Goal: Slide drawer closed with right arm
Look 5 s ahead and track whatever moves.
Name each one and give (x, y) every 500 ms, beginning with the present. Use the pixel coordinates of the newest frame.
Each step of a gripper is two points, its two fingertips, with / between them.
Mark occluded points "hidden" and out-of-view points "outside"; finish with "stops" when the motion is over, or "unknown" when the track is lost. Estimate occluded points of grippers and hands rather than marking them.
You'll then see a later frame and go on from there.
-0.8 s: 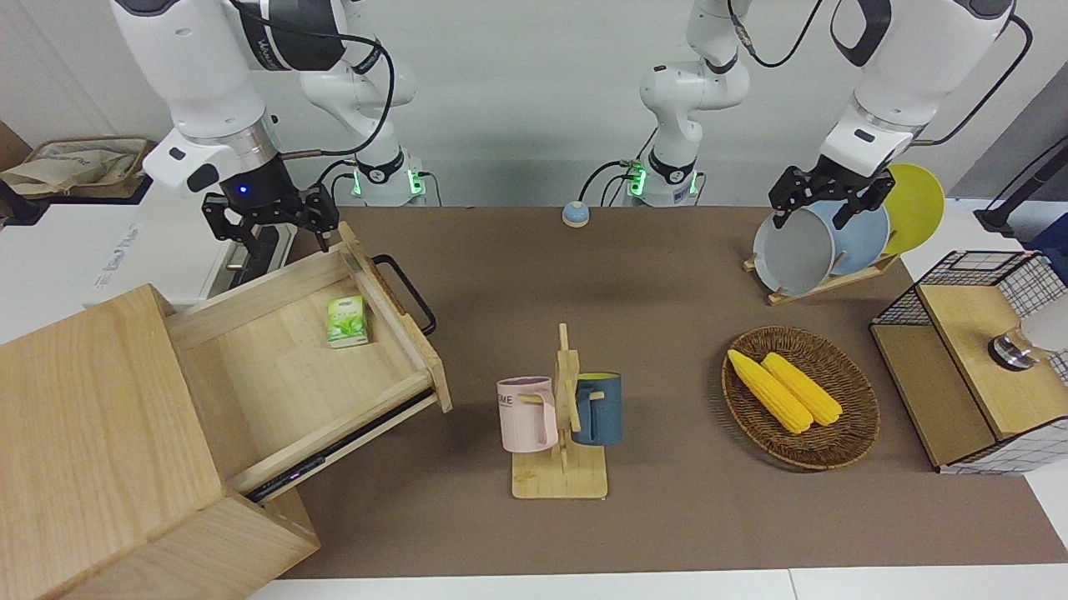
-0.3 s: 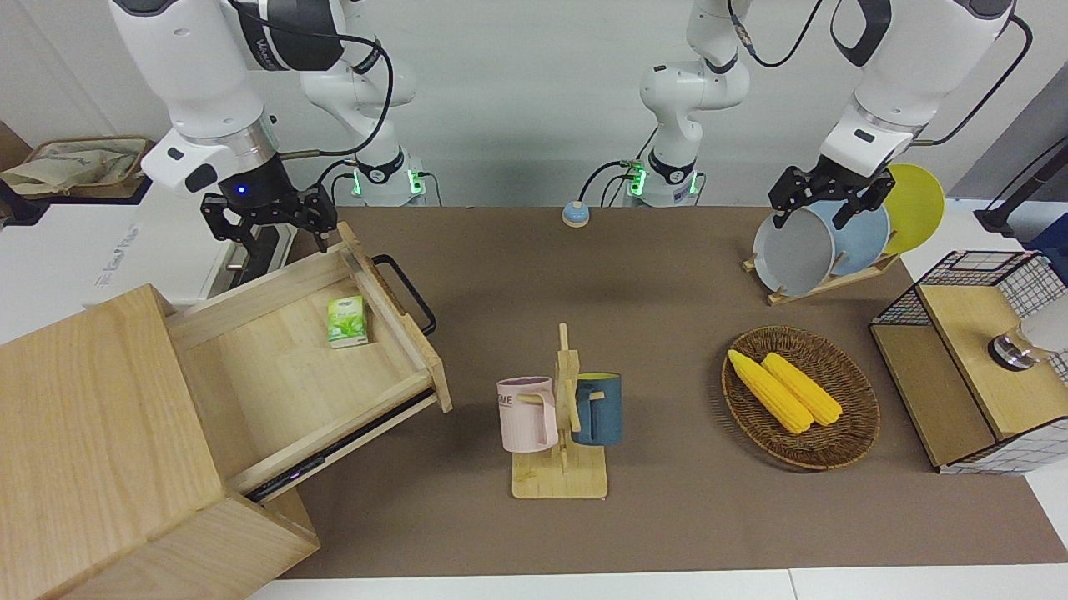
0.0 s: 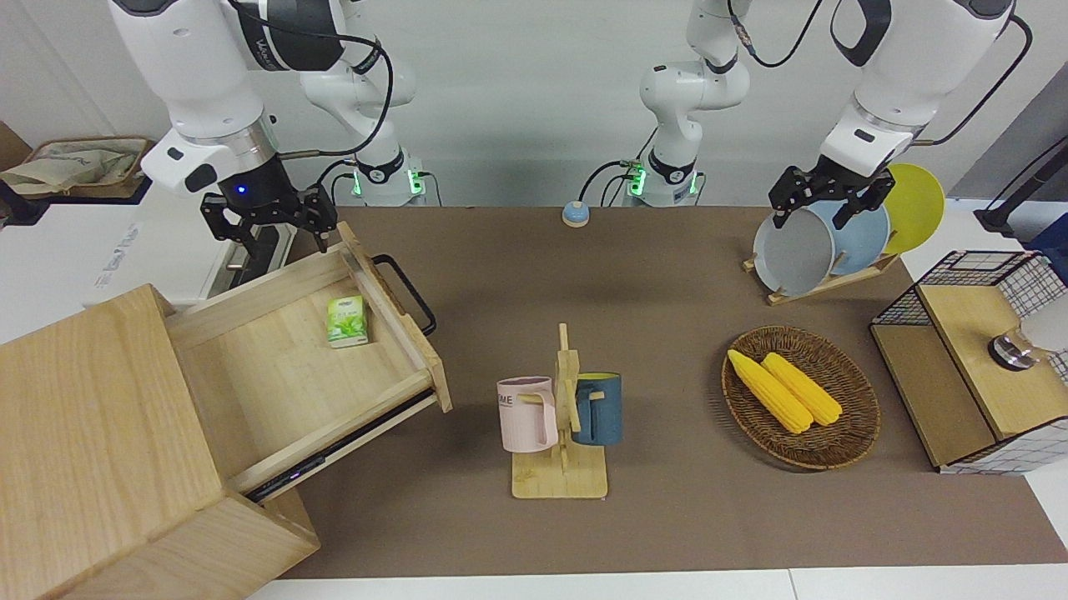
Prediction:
wooden drawer with black handle: (304, 360) (304, 360) (304, 360) (304, 360) (304, 360) (304, 360) (304, 360) (253, 386) (192, 418) (152, 438) (133, 449)
small green box: (347, 320) (347, 320) (347, 320) (347, 320) (347, 320) (347, 320) (347, 320) (293, 347) (234, 377) hidden hidden
robot's right gripper: (268, 255)/(315, 251) (294, 254)/(295, 254) (306, 222)/(307, 222) (381, 193)/(382, 193) (440, 210)/(440, 210) (450, 270)/(450, 270) (434, 305)/(435, 305) (389, 332)/(389, 332) (322, 347)/(322, 348) (282, 359)/(282, 359) (263, 359)/(263, 360)

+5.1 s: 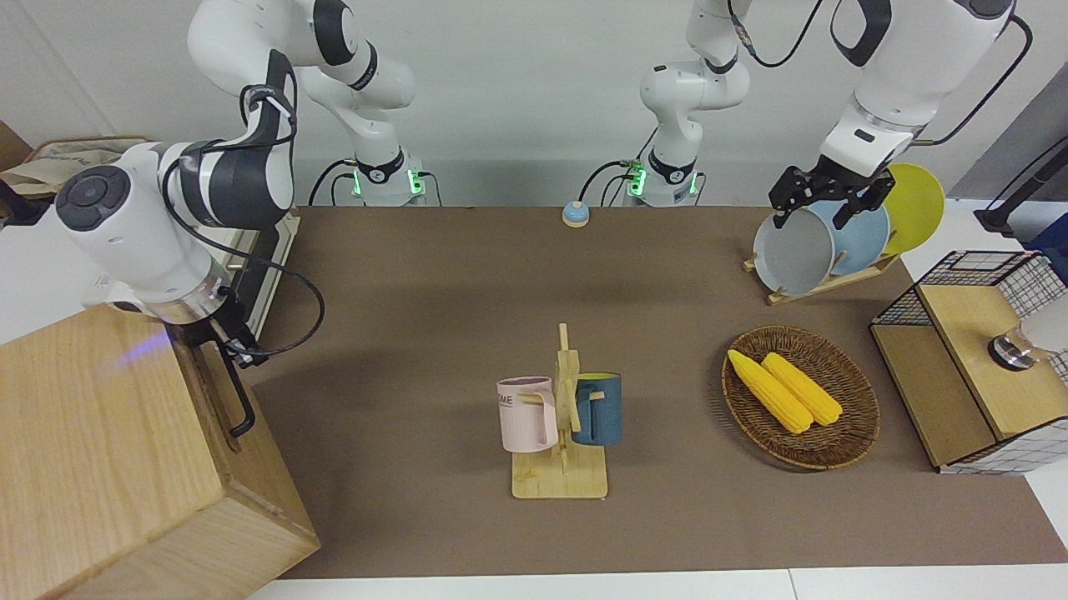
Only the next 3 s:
robot's right gripper: (261, 359)/(261, 359) (273, 361)/(273, 361) (334, 347)/(334, 348) (329, 279)/(330, 280) (319, 237)/(320, 237) (301, 237)/(334, 235) (283, 232)/(345, 230)

